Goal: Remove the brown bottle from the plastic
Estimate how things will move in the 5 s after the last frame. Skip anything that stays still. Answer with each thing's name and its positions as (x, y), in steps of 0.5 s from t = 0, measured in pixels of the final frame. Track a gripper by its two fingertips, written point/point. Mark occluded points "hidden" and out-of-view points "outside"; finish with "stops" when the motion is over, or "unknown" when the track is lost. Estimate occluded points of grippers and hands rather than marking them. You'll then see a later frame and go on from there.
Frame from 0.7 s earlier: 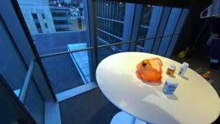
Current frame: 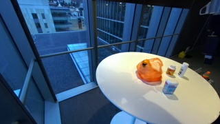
gripper: (218, 58)/(209, 64) (201, 48)/(189, 52) (186, 43)/(173, 45) (177, 46)/(165, 47) (175, 47)/(163, 48) (175, 51)/(163, 51) (168, 56)/(157, 57) (161, 60)/(150, 60) (155, 60)/(145, 60) (153, 60)/(143, 60) (150, 63)/(142, 64)

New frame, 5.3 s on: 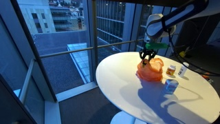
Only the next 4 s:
brown bottle with yellow label: (144, 66) (148, 57) (155, 51) (162, 58) (169, 64) (173, 70) (170, 74) stops
gripper: (148, 62)/(143, 62) (152, 54)/(147, 54) (160, 47)/(154, 47) (171, 50)/(165, 50) (181, 57)/(175, 58) (179, 66)/(172, 66) (175, 70)/(169, 69) (178, 66)/(167, 65) (182, 58)/(170, 58)

